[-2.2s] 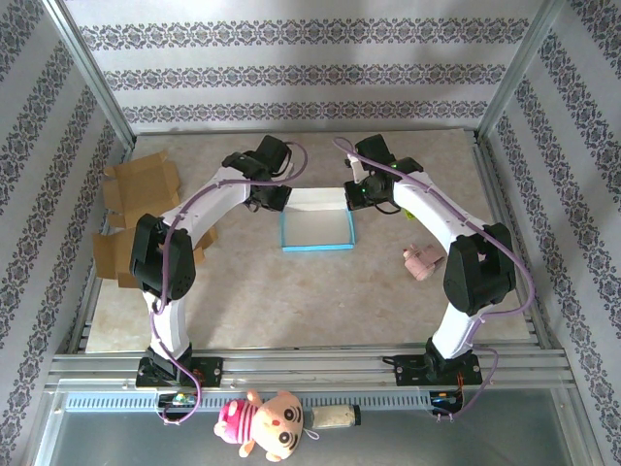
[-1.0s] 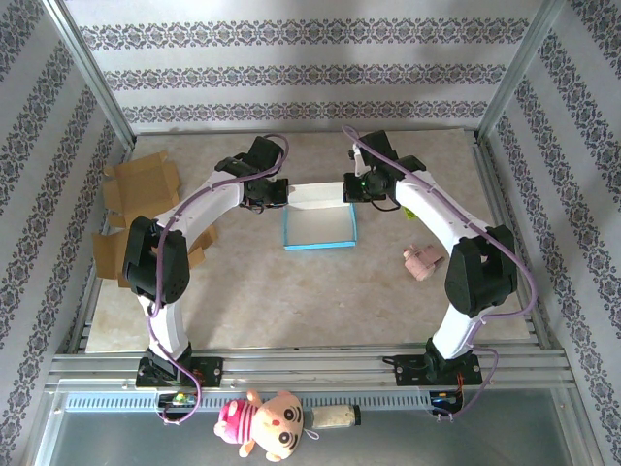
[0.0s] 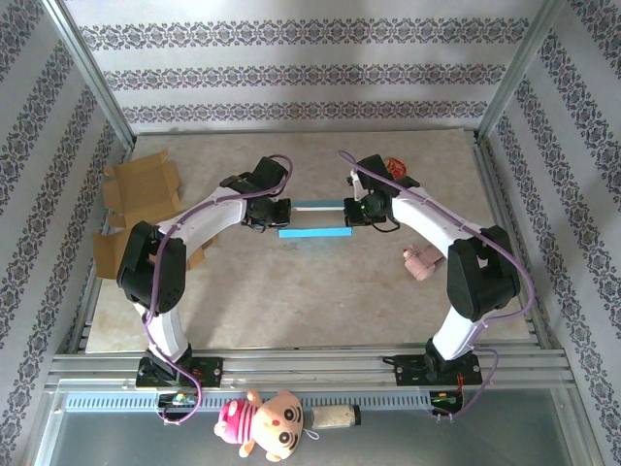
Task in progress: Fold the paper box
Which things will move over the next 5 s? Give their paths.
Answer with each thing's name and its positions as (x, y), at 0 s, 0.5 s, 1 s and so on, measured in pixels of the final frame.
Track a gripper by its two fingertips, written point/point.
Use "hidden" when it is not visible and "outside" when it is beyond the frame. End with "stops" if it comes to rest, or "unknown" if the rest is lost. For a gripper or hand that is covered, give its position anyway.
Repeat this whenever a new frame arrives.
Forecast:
robot's left gripper: (283, 223)/(283, 223) (279, 221)/(289, 220) (277, 229)/(294, 227) (263, 193)/(278, 186) (274, 204)/(287, 195) (281, 210)/(286, 206) (280, 226)/(282, 225) (276, 239)/(284, 233) (271, 226)/(287, 218) (278, 239)/(285, 236) (276, 239)/(292, 232)
robot's right gripper: (349, 219)/(350, 219) (343, 220)/(356, 219) (341, 220)/(362, 218) (369, 176)/(381, 182) (354, 194)/(363, 201) (350, 207)/(356, 211) (351, 218)/(356, 222) (353, 230)/(361, 233) (349, 221)/(360, 224) (350, 239)/(363, 240) (354, 226)/(362, 229)

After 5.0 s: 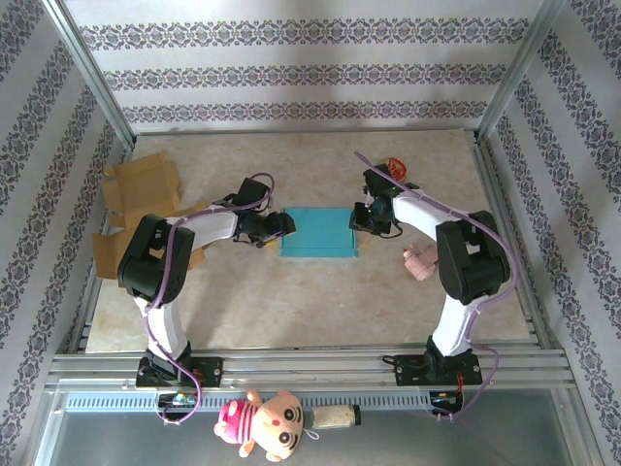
blue paper box: (318, 232) (320, 228) (321, 224) (322, 221) (318, 216) (316, 215) (316, 212) (314, 212) (310, 238) (308, 243) (308, 243)
robot's left gripper: (277, 239)/(292, 232) (273, 237)/(292, 227) (289, 228)/(299, 219) (294, 220)/(299, 216) (291, 217)/(296, 212) (290, 216)/(295, 211) (289, 211)/(297, 202) (243, 176)/(267, 167) (194, 186)/(231, 192) (200, 194)/(237, 199) (220, 196)/(253, 205)
robot's right gripper: (354, 227)/(362, 229) (360, 229)/(360, 229) (360, 230)/(361, 230) (354, 225)/(356, 226) (329, 221)/(353, 206) (317, 244)/(328, 216) (319, 219)/(323, 208) (323, 222)/(326, 210) (312, 237)/(312, 226) (309, 248)/(310, 230) (308, 227)/(317, 206)

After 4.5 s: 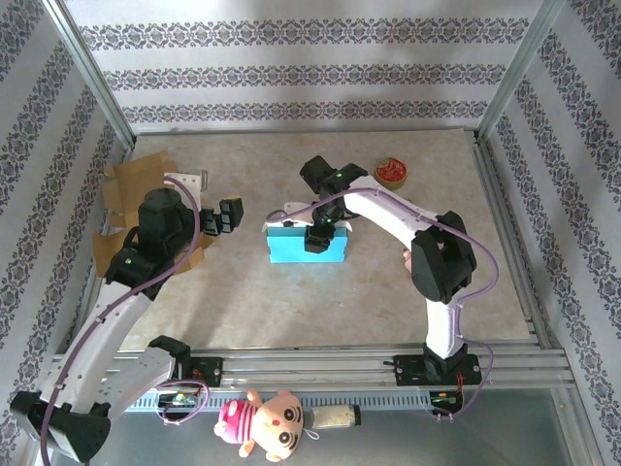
robot's left gripper: (199, 194)/(237, 199) (220, 196)/(253, 205) (230, 210)/(258, 216) (236, 216)/(262, 222) (236, 216)/(262, 222) (246, 224)/(265, 227) (253, 230)/(265, 231) (259, 229)/(264, 229) (260, 228)/(263, 228) (264, 224)/(264, 224) (266, 226)/(266, 226)
robot's right gripper: (309, 248)/(310, 230) (308, 228)/(316, 206) (347, 215)/(360, 212) (346, 227)/(352, 226) stops

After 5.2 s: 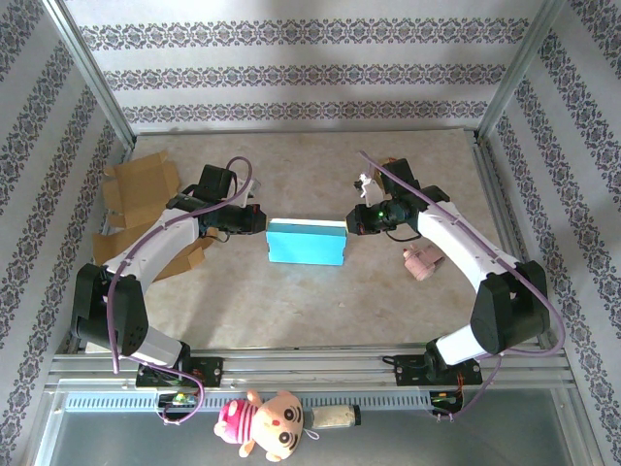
robot's left gripper: (266, 225)/(267, 225) (265, 228)/(265, 228) (266, 233)/(267, 233) (261, 234)/(268, 234) (254, 226)/(264, 223) (267, 225)/(272, 221) (264, 231)/(270, 227) (263, 233)/(268, 230) (263, 232)/(268, 230) (264, 233)/(269, 230) (256, 238)/(272, 232)

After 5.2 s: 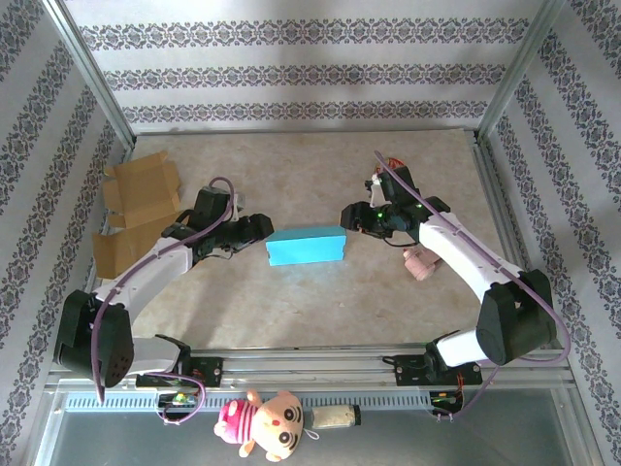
blue paper box: (306, 246) (306, 247) (309, 273) (316, 280) (326, 252) (323, 210) (321, 176) stops
brown cardboard box blank: (149, 223) (149, 223) (149, 223) (149, 223) (149, 223) (149, 223) (149, 223) (149, 223) (154, 220) (262, 180) (316, 220)
robot's left gripper: (256, 238)/(273, 230) (266, 243)/(272, 240) (253, 278)/(269, 269) (272, 300)/(285, 292) (297, 255)/(306, 249) (293, 183)/(306, 174) (255, 163)/(278, 154) (200, 203)/(222, 199) (205, 226)/(205, 226) (267, 211)/(267, 211) (286, 271)/(286, 271)
robot's right gripper: (342, 222)/(357, 227) (339, 233)/(350, 235) (348, 264)/(371, 267) (338, 286)/(355, 291) (351, 235)/(362, 241) (344, 161)/(356, 167) (348, 151)/(373, 158) (352, 167)/(383, 171) (352, 179)/(383, 182) (355, 169)/(387, 175) (430, 151)/(467, 166)

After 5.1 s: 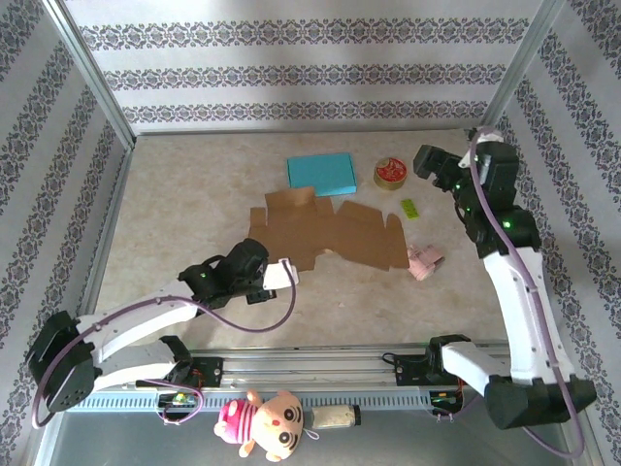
brown cardboard box blank: (323, 233) (316, 248) (314, 248) (305, 247) (295, 246) (285, 246) (281, 244) (285, 227) (296, 235) (306, 242) (314, 249)
robot's left gripper: (279, 275)/(279, 276) (246, 232)/(269, 260) (222, 236)/(246, 220) (208, 249)/(236, 234) (199, 257)/(227, 239) (194, 242)/(219, 219) (202, 231)/(214, 217) (221, 194)/(221, 194) (269, 185)/(269, 185) (277, 195)/(277, 195) (277, 196)/(277, 196)
robot's right gripper: (425, 152)/(462, 165) (346, 168)/(375, 165) (293, 191)/(313, 178) (289, 210)/(305, 193) (297, 212)/(298, 210) (301, 188)/(301, 188) (306, 189)/(306, 189) (305, 189)/(316, 182) (315, 185)/(330, 155) (319, 189)/(321, 174) (313, 186)/(314, 175)

